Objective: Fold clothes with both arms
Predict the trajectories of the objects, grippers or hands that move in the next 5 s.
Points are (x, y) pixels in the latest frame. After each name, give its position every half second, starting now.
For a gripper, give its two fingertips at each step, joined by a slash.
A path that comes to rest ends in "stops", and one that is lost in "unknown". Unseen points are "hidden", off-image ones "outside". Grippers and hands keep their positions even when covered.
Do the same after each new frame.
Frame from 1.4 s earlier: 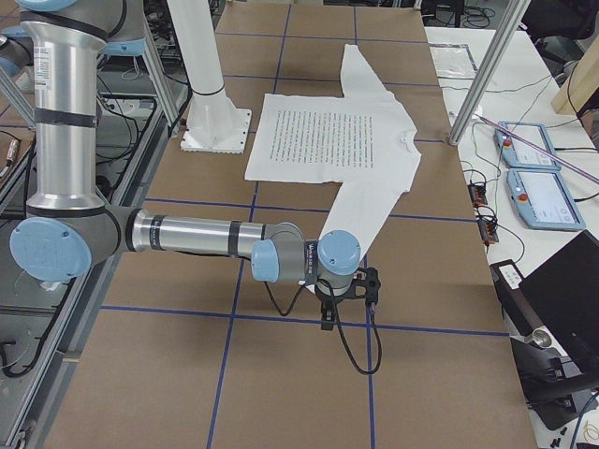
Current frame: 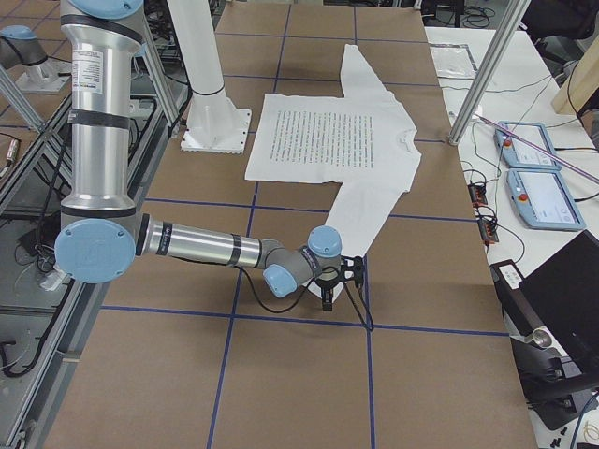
white long-sleeve printed shirt: (343, 154) (343, 154) (343, 154) (343, 152) (342, 147) (340, 142) (337, 137) stops
robot's right gripper: (328, 281)/(328, 307) (327, 287)/(327, 308) (328, 291)/(328, 298) (333, 273)/(333, 273) (352, 211)/(353, 211) (379, 119)/(379, 120) (369, 87)/(369, 88) (357, 91)/(357, 92) (354, 89)/(354, 90) (351, 87)/(351, 88) (354, 79)/(355, 94)

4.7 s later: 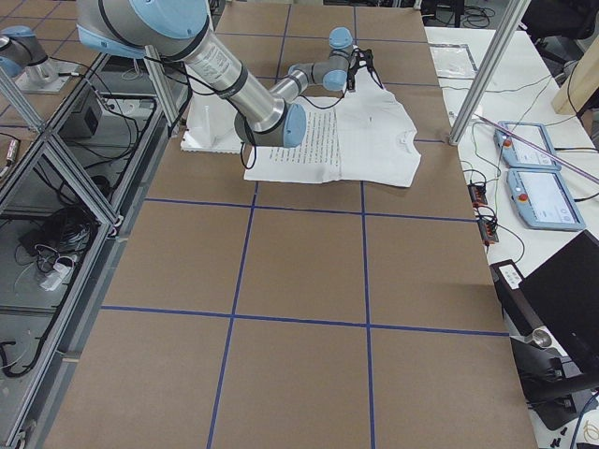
robot's left gripper: outside/(346, 2) outside/(349, 1) (352, 8)/(351, 15) (347, 28)/(349, 35) (343, 41)/(347, 48) (344, 43)/(347, 49) (344, 45)/(347, 50) (346, 47)/(347, 49) (347, 48)/(347, 48) (356, 48)/(356, 48) (367, 61)/(367, 61)
robot's right gripper: (352, 83)/(353, 91) (359, 80)/(360, 98) (370, 100)/(371, 117) (378, 125)/(382, 143) (380, 144)/(387, 164) (379, 145)/(386, 166) (379, 144)/(386, 164) (378, 144)/(385, 165) (378, 145)/(385, 166) (374, 158)/(380, 180) (360, 189)/(367, 212)

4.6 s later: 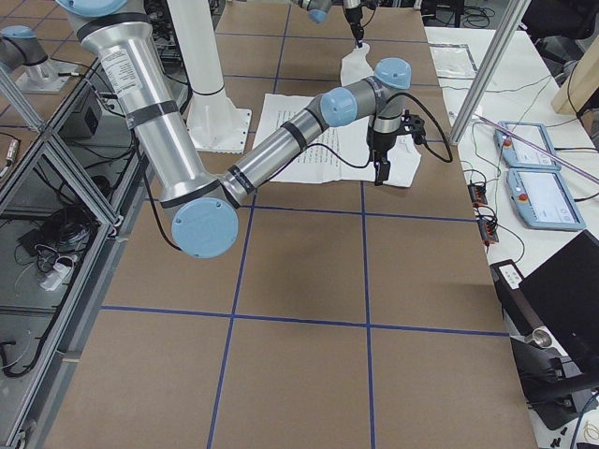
robot's left gripper: (359, 49)/(359, 49) (368, 65)/(368, 65) (369, 81)/(370, 81) (356, 94)/(357, 94) (354, 116)/(354, 116) (340, 137)/(343, 139) (336, 131)/(344, 137) (334, 108)/(339, 115) (328, 76)/(327, 84) (320, 65)/(319, 72) (319, 64)/(318, 71)
robot's right gripper: (372, 162)/(378, 184) (359, 193)/(366, 217) (354, 204)/(362, 229) (354, 206)/(361, 230) (354, 205)/(362, 229) (355, 204)/(363, 228) (354, 198)/(360, 223) (350, 178)/(351, 202) (316, 156)/(312, 177) (280, 155)/(273, 173) (260, 159)/(252, 176)

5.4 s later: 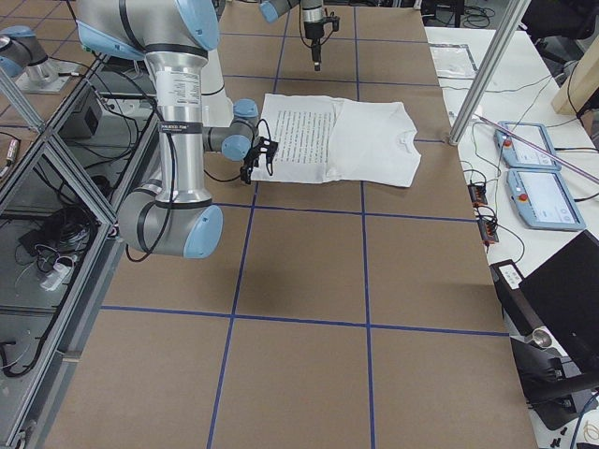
robot's left gripper: (319, 65)/(317, 72) (319, 65)/(317, 72) (319, 65)/(317, 73) (319, 66)/(318, 73) (316, 67)/(315, 75) (287, 81)/(287, 91) (269, 90)/(271, 99) (268, 93)/(269, 102) stops
robot's right gripper: (256, 167)/(249, 183) (255, 170)/(249, 184) (253, 174)/(250, 181) (252, 174)/(251, 174) (254, 166)/(254, 166) (263, 152)/(263, 152) (267, 147)/(266, 148) (269, 147)/(269, 147) stops

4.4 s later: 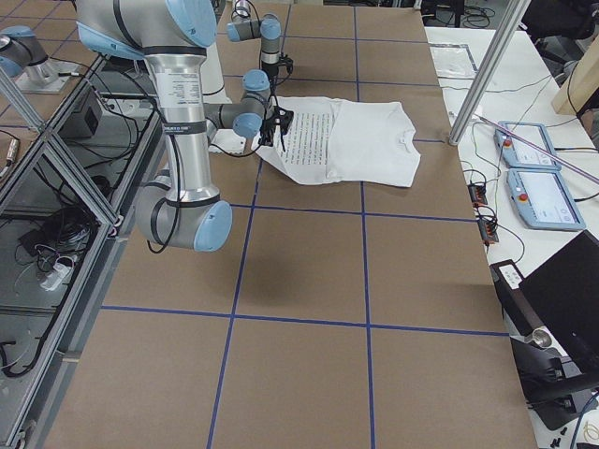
white long-sleeve printed shirt: (339, 140) (339, 140) (339, 140) (338, 139) (335, 136) (331, 133) (325, 131) (316, 132) (320, 133) (328, 134) (336, 135)
robot's left gripper: (268, 96)/(269, 102) (267, 97)/(268, 102) (266, 98)/(266, 102) (265, 100)/(265, 100) (263, 89)/(263, 89) (260, 81)/(261, 81) (248, 69)/(248, 69) (239, 66)/(239, 67) (262, 63)/(262, 63) (295, 52)/(295, 52) (322, 63)/(322, 64)
robot's right gripper: (271, 145)/(271, 146) (271, 144)/(271, 145) (272, 144)/(272, 145) (272, 144)/(272, 144) (272, 138)/(271, 138) (258, 129)/(258, 130) (239, 125)/(238, 126) (233, 122)/(233, 123) (263, 125)/(263, 125) (304, 133)/(303, 134) (341, 140)/(341, 141)

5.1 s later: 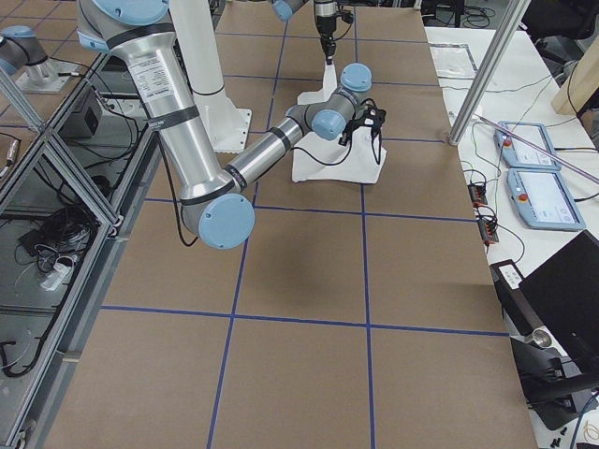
robot's left gripper: (329, 66)/(329, 66) (348, 80)/(348, 80) (355, 87)/(355, 87) (359, 87)/(359, 88) (361, 90)/(362, 90) (362, 91)/(363, 91) (362, 85)/(368, 90) (363, 81)/(371, 86) stops
robot's right gripper: (347, 142)/(347, 143) (365, 148)/(365, 149) (375, 159)/(375, 159) (377, 161)/(377, 162) (379, 161)/(379, 162) (377, 160)/(376, 163) (379, 152)/(373, 169) (350, 155)/(343, 175) (316, 162)/(309, 180) (310, 167)/(303, 184) (309, 169)/(302, 185)

